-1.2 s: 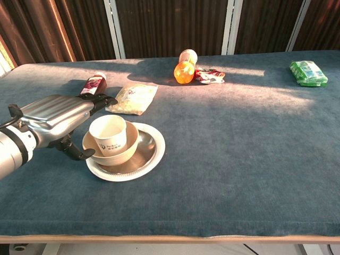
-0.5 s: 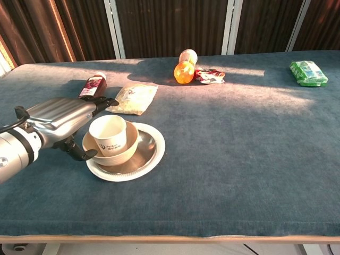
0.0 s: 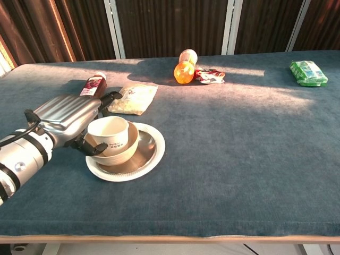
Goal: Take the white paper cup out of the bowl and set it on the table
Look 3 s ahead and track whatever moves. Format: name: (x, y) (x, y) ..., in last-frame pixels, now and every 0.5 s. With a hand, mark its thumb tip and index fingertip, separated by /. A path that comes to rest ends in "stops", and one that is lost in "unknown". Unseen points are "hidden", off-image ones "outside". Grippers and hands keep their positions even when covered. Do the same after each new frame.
white paper cup: (110, 137) (104, 123) (37, 118) (19, 147) (17, 150) stops
five-fingered robot hand: (106, 146)/(121, 96) (100, 128)/(112, 90) (32, 122)/(47, 82) (12, 151)/(25, 115) (12, 168)/(30, 117) outside outside

